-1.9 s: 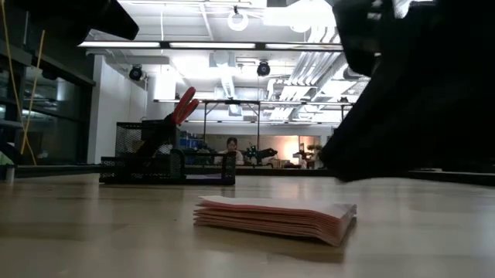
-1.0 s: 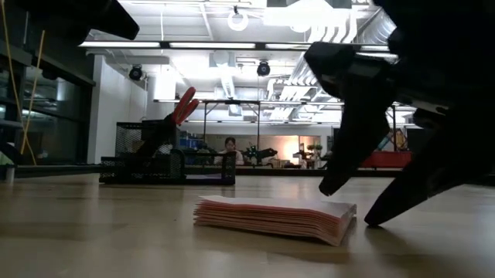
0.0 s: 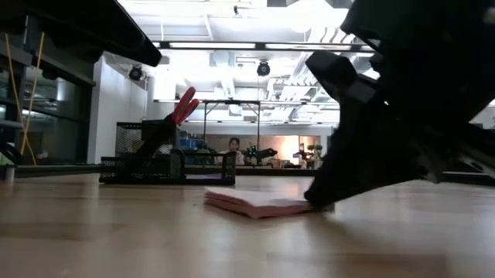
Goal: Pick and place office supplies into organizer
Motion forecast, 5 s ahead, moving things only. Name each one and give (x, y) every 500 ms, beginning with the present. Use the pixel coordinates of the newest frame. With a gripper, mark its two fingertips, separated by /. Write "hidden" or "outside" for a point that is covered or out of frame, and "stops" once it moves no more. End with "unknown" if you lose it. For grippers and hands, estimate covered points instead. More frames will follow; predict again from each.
pink sticky note pad: (267, 202) (257, 200) (257, 200) (257, 200) (257, 200) (256, 200) (250, 200) (247, 201) (253, 200) (258, 199) (263, 198)
robot's left gripper: (158, 43)/(141, 25) (155, 44)/(135, 24) (178, 78)/(169, 67) (175, 109)/(178, 104) (167, 89)/(171, 83) (168, 88)/(172, 81) (168, 88)/(172, 81) (167, 90)/(170, 83) (164, 97)/(165, 91) stops
robot's right gripper: (310, 203)/(310, 203) (290, 145)/(290, 145) (301, 145)/(292, 139) (281, 176)/(263, 166) (265, 178)/(248, 172) (264, 214)/(251, 202) (248, 245)/(242, 238) (268, 204)/(257, 197) (266, 175)/(257, 165) (263, 180)/(254, 173) (247, 162)/(234, 162)

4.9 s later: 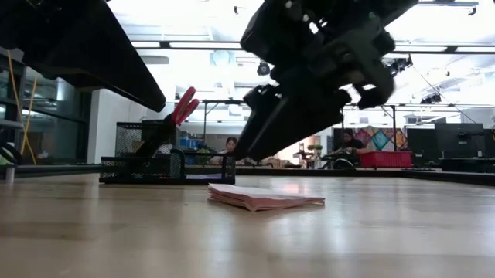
pink sticky note pad: (263, 198) (263, 198) (263, 199) (264, 201) (266, 204) (268, 208) (271, 212) stops
robot's left gripper: (164, 97)/(165, 91) (164, 97)/(164, 92) (164, 98)/(164, 93) (163, 106)/(163, 104) (165, 103)/(166, 101) (164, 105)/(164, 101) (171, 82)/(144, 80) (199, 163)/(179, 184) (211, 161)/(178, 195) (230, 186)/(197, 225) (248, 187)/(220, 222)
robot's right gripper: (251, 159)/(236, 159) (243, 172)/(231, 172) (241, 197)/(228, 195) (247, 205)/(236, 203) (243, 205)/(242, 205) (236, 170)/(236, 169) (291, 172)/(280, 161) (344, 205)/(327, 188) (396, 202)/(383, 183) (394, 198)/(382, 180) (379, 195)/(370, 178)

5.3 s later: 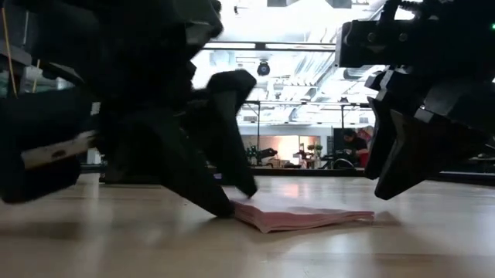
pink sticky note pad: (291, 213) (271, 207) (252, 197) (248, 195) (248, 195) (248, 195) (255, 197) (262, 199) (267, 199) (263, 198) (254, 198)
robot's left gripper: (246, 209)/(224, 230) (232, 202)/(232, 202) (212, 184)/(212, 184) (250, 78)/(248, 76) (261, 115)/(260, 102) (248, 163)/(239, 159) (242, 176)/(230, 183) (240, 196)/(230, 205) (246, 212)/(246, 213) (246, 193)/(246, 193) (247, 156)/(244, 154)
robot's right gripper: (379, 195)/(370, 178) (374, 192)/(366, 175) (367, 188)/(360, 172) (375, 190)/(367, 173) (401, 206)/(391, 185) (403, 209)/(392, 189) (396, 207)/(387, 187) (392, 204)/(383, 185) (387, 203)/(379, 183) stops

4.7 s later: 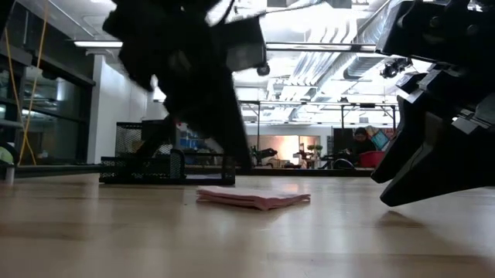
pink sticky note pad: (254, 198) (254, 198) (254, 198) (257, 200) (259, 198) (259, 198) (263, 197) (266, 197) (270, 198) (280, 198) (287, 198)
robot's left gripper: (251, 164)/(251, 164) (243, 161)/(229, 159) (255, 159)/(231, 163) (250, 195)/(229, 199) (259, 180)/(240, 179) (266, 171)/(248, 176) (264, 175)/(254, 179) (252, 178)/(243, 186) (253, 184)/(241, 197) (261, 188)/(261, 198) (267, 187)/(267, 196)
robot's right gripper: (385, 200)/(377, 181) (382, 198)/(374, 179) (375, 196)/(368, 177) (373, 195)/(366, 177) (375, 209)/(369, 190) (375, 209)/(369, 190) (375, 209)/(368, 190) (373, 208)/(367, 189) (371, 207)/(365, 188) (380, 207)/(372, 187) outside/(472, 45)

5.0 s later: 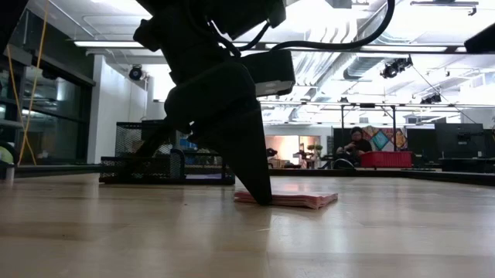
pink sticky note pad: (287, 198) (297, 198) (301, 198) (302, 198) (303, 199) (309, 200) (309, 199) (312, 197) (285, 193) (278, 191) (278, 191)
robot's left gripper: (267, 187)/(267, 196) (278, 183)/(282, 190) (286, 178)/(293, 183) (285, 179)/(290, 183) (293, 174)/(280, 187) (293, 201)/(287, 218) (295, 201)/(294, 212) (303, 210)/(303, 210) (289, 187)/(289, 187) (281, 151)/(281, 151) (271, 148)/(270, 157)
robot's right gripper: outside/(472, 45) (467, 15)/(439, 35) outside/(417, 16) (406, 28)/(391, 40) (405, 48)/(391, 58) (407, 68)/(392, 74) (410, 81)/(394, 85) (410, 84)/(395, 87) (410, 85)/(395, 89) stops

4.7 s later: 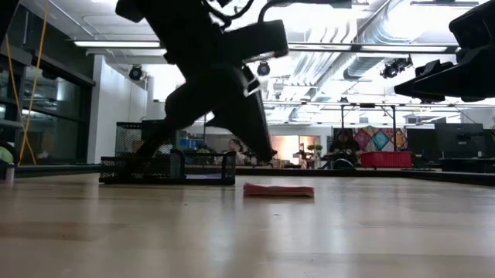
robot's left gripper: (272, 148)/(272, 150) (274, 144)/(277, 158) (276, 160)/(275, 172) (274, 162)/(276, 172) (276, 165)/(269, 175) (283, 168)/(270, 163) (302, 165)/(283, 164) (292, 164)/(288, 176) (286, 167)/(289, 175) (281, 171)/(284, 180) (279, 174)/(280, 184)

